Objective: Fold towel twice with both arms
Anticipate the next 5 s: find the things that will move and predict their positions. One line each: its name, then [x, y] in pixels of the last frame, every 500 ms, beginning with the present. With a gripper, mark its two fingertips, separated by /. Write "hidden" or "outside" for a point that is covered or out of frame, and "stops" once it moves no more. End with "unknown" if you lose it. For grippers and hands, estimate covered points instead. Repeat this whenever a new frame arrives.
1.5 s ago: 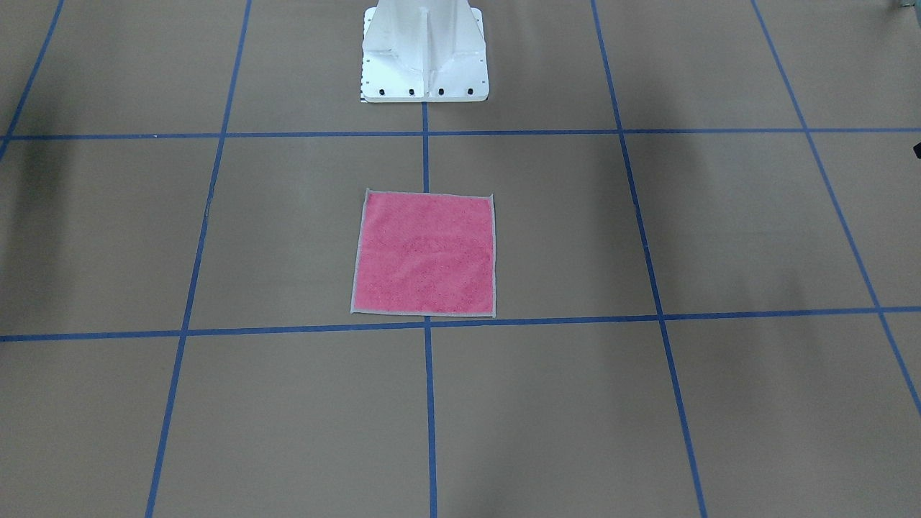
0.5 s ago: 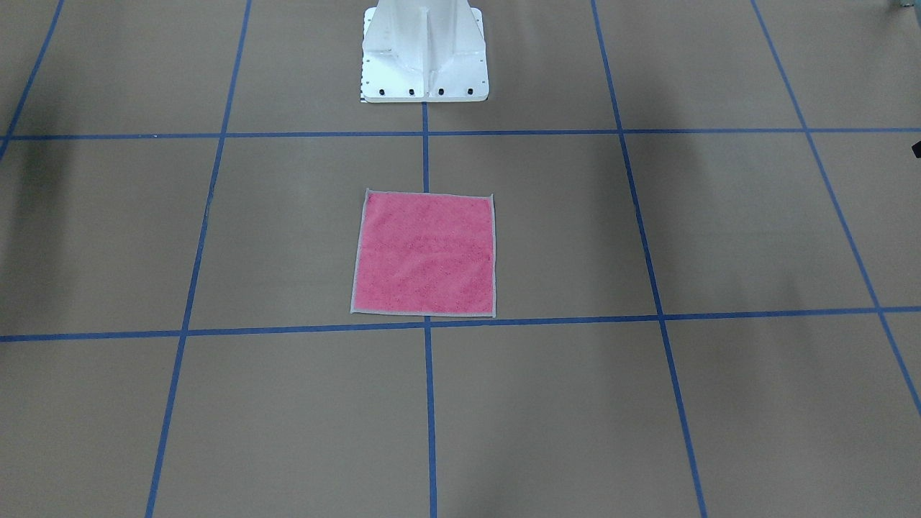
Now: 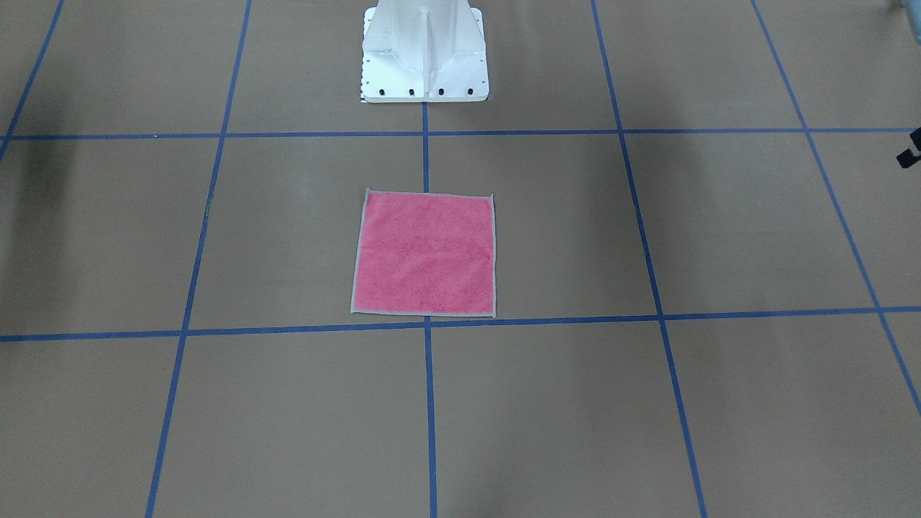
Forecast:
robot's left gripper: outside/[901, 164] [863, 182]/[820, 186] [766, 194]/[725, 200] [677, 203]/[635, 211] [636, 210]/[594, 220] [629, 212]/[587, 223] [622, 209]/[581, 221] [617, 207]/[576, 220] stops
robot's right gripper: outside outside [37, 235]/outside [212, 246]/[168, 244] [339, 235]/[298, 225] [375, 217]/[337, 204] [395, 200]/[364, 188] [390, 200]/[371, 191] [382, 199]/[366, 191] stops

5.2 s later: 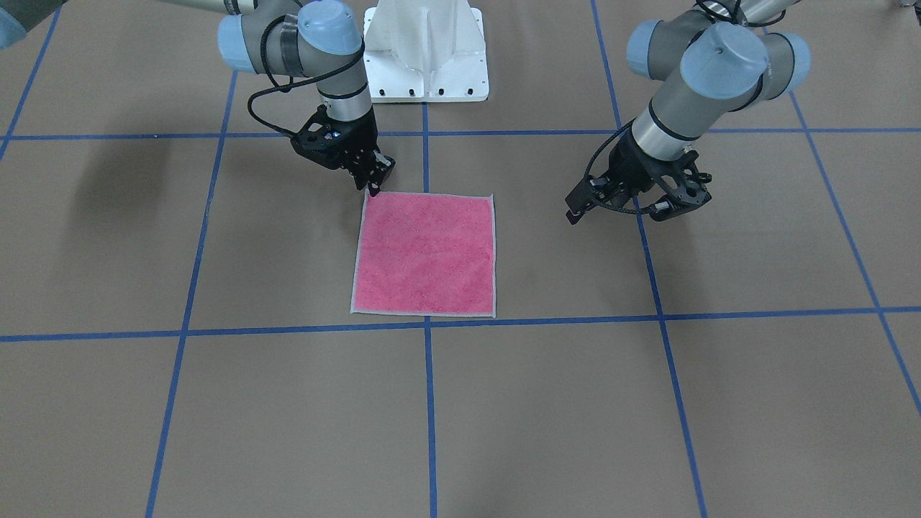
robot's left gripper: [612, 208]/[571, 220] [611, 206]/[570, 219] [610, 206]/[570, 218] [603, 207]/[563, 221] [568, 206]/[527, 219] [539, 194]/[498, 204] [514, 183]/[474, 193] [497, 176]/[462, 184] [493, 177]/[464, 184] [489, 181]/[466, 186] [487, 183]/[468, 188]
robot's right gripper: [377, 195]/[364, 188] [374, 194]/[366, 190] [370, 191]/[370, 191] [369, 190]/[369, 190] [367, 186]/[367, 186] [359, 182]/[359, 182] stops

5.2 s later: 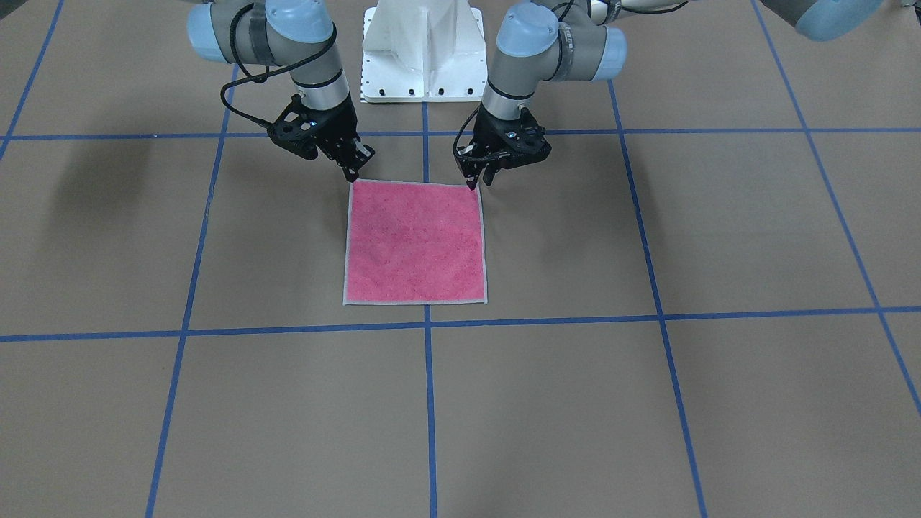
pink and grey towel: [416, 243] [416, 243] [416, 243] [415, 241] [414, 238] [414, 245] [416, 258] [416, 262] stops
robot's left gripper: [485, 184]/[469, 188] [480, 185]/[470, 188] [477, 185]/[470, 187] [470, 185]/[470, 185] [460, 174]/[460, 174] [458, 177]/[458, 177] [469, 229]/[469, 229] [476, 263]/[476, 263] [481, 274]/[481, 274] [487, 273]/[478, 279] [501, 263]/[465, 282]
robot's right gripper: [355, 180]/[355, 179] [355, 180]/[354, 180] [354, 180]/[354, 180] [353, 180]/[353, 180] [354, 176]/[353, 176] [346, 185]/[346, 185] [350, 231]/[350, 231] [354, 268]/[354, 268] [353, 280]/[353, 279] [363, 290]/[346, 275] [368, 293]/[335, 264]

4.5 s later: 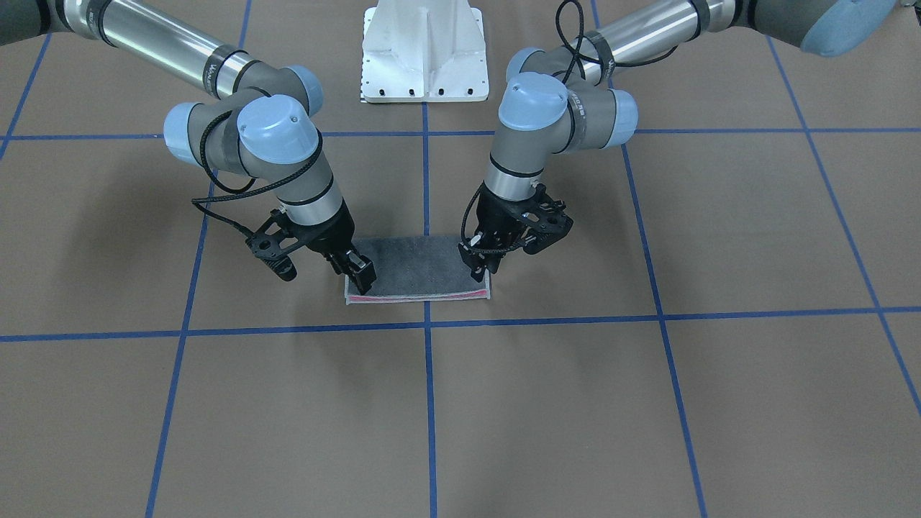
pink and grey towel: [417, 269] [417, 269] [417, 269] [417, 269] [417, 269] [417, 269] [417, 269] [416, 266] [415, 255] [414, 229] [415, 210]
robot's left gripper: [488, 273]/[477, 279] [502, 263]/[465, 282] [507, 262]/[469, 281] [508, 262]/[470, 281] [506, 261]/[469, 281] [506, 261]/[469, 280] [505, 260]/[468, 280] [505, 260]/[467, 280] [504, 256]/[465, 276] [509, 244]/[471, 262] [512, 240]/[475, 258]
robot's right gripper: [364, 291]/[345, 274] [367, 292]/[335, 264] [370, 268]/[343, 238] [366, 260]/[347, 235] [363, 258]/[348, 238] [361, 257]/[348, 238] [361, 251]/[353, 240] [356, 244]/[355, 243] [361, 226]/[361, 226] [381, 171]/[381, 170] [402, 150]/[401, 149]

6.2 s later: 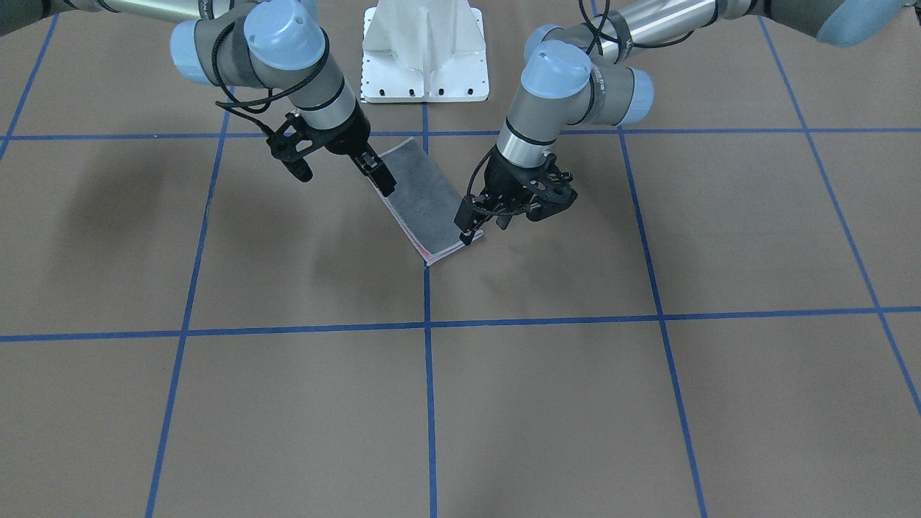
pink and grey towel: [422, 200] [422, 200] [422, 200] [422, 201] [422, 201] [426, 212] [429, 226] [430, 237] [431, 248] stops
robot's left gripper: [499, 228]/[464, 242] [485, 222]/[457, 231] [481, 226]/[461, 233] [480, 229]/[465, 235] [473, 233]/[473, 233] [471, 243]/[470, 243] [452, 287]/[452, 287] [459, 305]/[443, 309] [491, 270]/[449, 279] [504, 220]/[470, 229] [489, 189]/[456, 200]
robot's right gripper: [388, 194]/[361, 163] [362, 218]/[330, 190] [358, 222]/[325, 194] [356, 223]/[323, 195] [355, 223]/[322, 195] [352, 225]/[320, 197] [344, 228]/[312, 199] [343, 229]/[311, 199] [342, 231]/[311, 202] [335, 237]/[304, 208] [326, 240]/[295, 211]

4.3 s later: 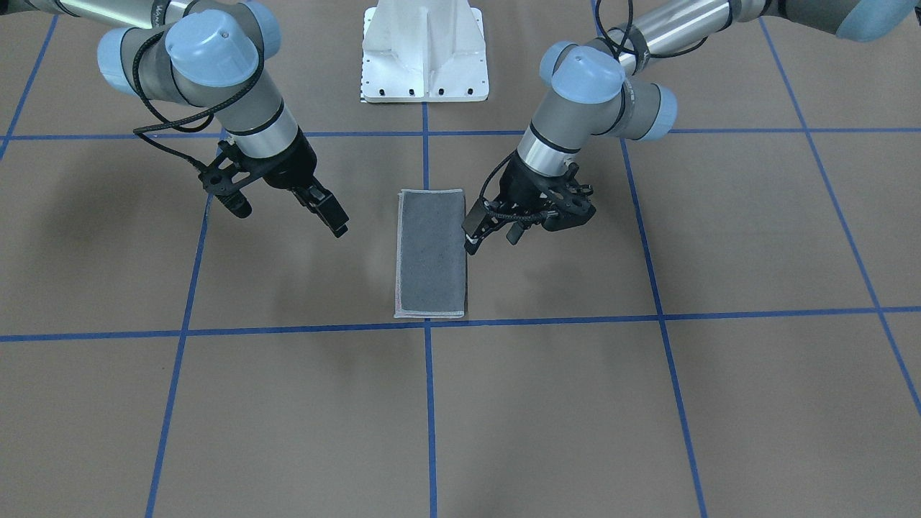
robot's left gripper: [508, 243]/[469, 252] [493, 199]/[459, 209] [485, 184]/[452, 196] [473, 181]/[438, 191] [466, 187]/[436, 197] [464, 191]/[439, 200] [465, 193]/[440, 201] [461, 196]/[445, 201] [458, 196]/[446, 200] [465, 194]/[446, 201] [469, 192]/[444, 201]
robot's right gripper: [341, 234]/[310, 205] [328, 239]/[297, 210] [324, 241]/[293, 212] [314, 243]/[282, 215] stops

